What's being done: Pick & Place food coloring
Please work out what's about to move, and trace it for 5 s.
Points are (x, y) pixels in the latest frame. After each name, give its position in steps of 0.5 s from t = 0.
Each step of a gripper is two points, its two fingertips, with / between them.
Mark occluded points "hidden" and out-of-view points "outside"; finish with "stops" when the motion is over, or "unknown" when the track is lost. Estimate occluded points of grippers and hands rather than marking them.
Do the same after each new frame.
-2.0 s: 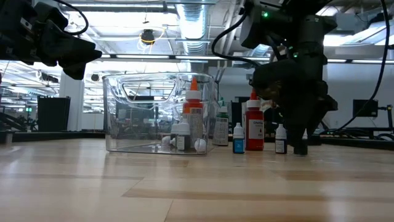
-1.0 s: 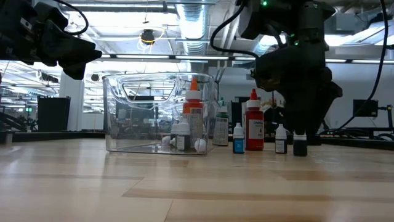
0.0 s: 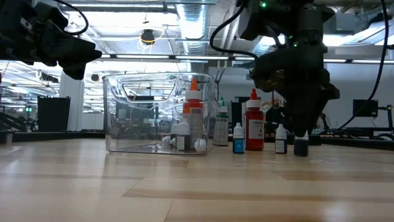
small dark bottle with white cap: (301, 140) (276, 104) (221, 53) (209, 56) (204, 65) (211, 85) (213, 99) (214, 105) stops
robot's right gripper: (301, 136)/(303, 137) (277, 100)/(278, 102) (225, 51)/(227, 54) (203, 38)/(204, 41) (208, 64)/(209, 66) (214, 87)/(215, 87) (218, 94)/(219, 95) stops

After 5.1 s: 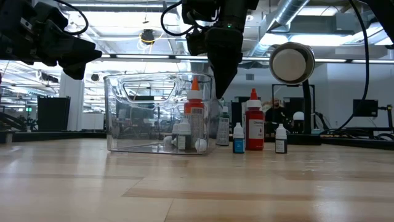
small dark bottle with white cap: (215, 107) (209, 128) hidden hidden hidden hidden hidden hidden hidden hidden hidden
red food coloring bottle: (254, 121) (254, 121) (254, 121) (254, 121) (252, 121) (250, 121) (246, 107) (243, 68) (214, 36) (177, 28) (161, 48)
robot's right gripper: (217, 95)/(218, 98) (217, 95)/(219, 98) (238, 76)/(246, 80) (250, 89)/(259, 91) (247, 111)/(256, 112) (247, 112)/(250, 112) (243, 97)/(245, 99) (241, 58)/(243, 62) (220, 29)/(222, 34) (181, 11)/(182, 19) (162, 30)/(165, 36)

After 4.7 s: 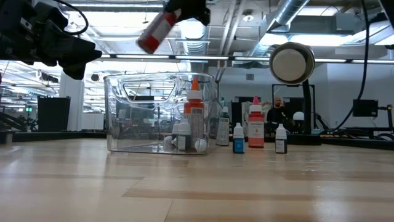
red food coloring bottle: (162, 27) (161, 62) (160, 96) (164, 108) (165, 111) stops
robot's right gripper: (171, 13)/(172, 20) (163, 46)/(167, 51) (169, 79)/(174, 83) (165, 90)/(172, 94) (165, 88)/(172, 93) (162, 75)/(172, 83) (191, 40)/(199, 47) (228, 65)/(235, 64) (257, 85)/(265, 85) (251, 98)/(258, 98) (251, 111)/(257, 110)

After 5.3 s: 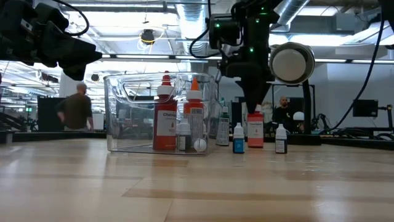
pink food coloring bottle: (255, 123) (253, 118) (253, 76) (218, 18) (201, 35) (184, 52) (183, 75) (182, 98) (186, 114) (189, 119) (182, 127)
robot's right gripper: (251, 112)/(254, 111) (250, 106)/(252, 107) (252, 64)/(253, 69) (224, 11)/(224, 21) (196, 14)/(197, 22) (189, 36)/(191, 40) (180, 62)/(181, 63) (181, 80)/(182, 80) (187, 93)/(187, 92) (196, 100)/(195, 99) (196, 100)/(194, 100)

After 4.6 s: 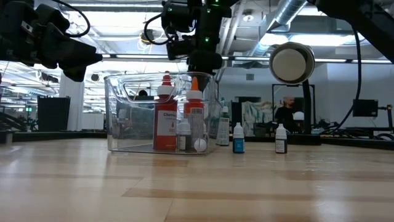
pink food coloring bottle: (190, 120) (180, 129) (172, 136) stops
small dark bottle with white label: (281, 139) (281, 139) (281, 139) (281, 139) (281, 139) (281, 139) (281, 139) (281, 139) (280, 139) (279, 137) (266, 109)
robot's right gripper: (196, 100)/(195, 100) (196, 100)/(194, 100) (194, 93)/(195, 93) (212, 68)/(214, 70) (235, 66)/(230, 67) (266, 89)/(263, 92) (271, 107)/(275, 109) (274, 128)/(280, 128) (278, 140)/(283, 140) (280, 140)/(281, 140) (271, 113)/(271, 116)

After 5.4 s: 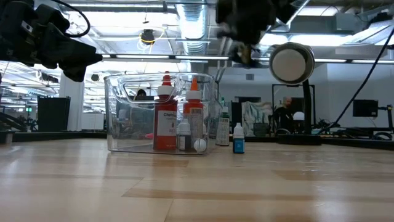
small dark bottle with white label: (228, 33) (181, 19) (176, 41) (196, 67) (203, 77) (205, 86) (210, 94) (214, 97) (214, 99) (213, 103) (212, 106)
robot's right gripper: (232, 32)/(232, 37) (180, 3)/(179, 7) (176, 38)/(176, 41) (194, 62)/(194, 63) (207, 78)/(207, 79) (204, 92)/(204, 93) (211, 93)/(211, 94) (217, 92)/(217, 93) (213, 96)/(213, 97) (212, 105)/(212, 106) (212, 104)/(212, 107)

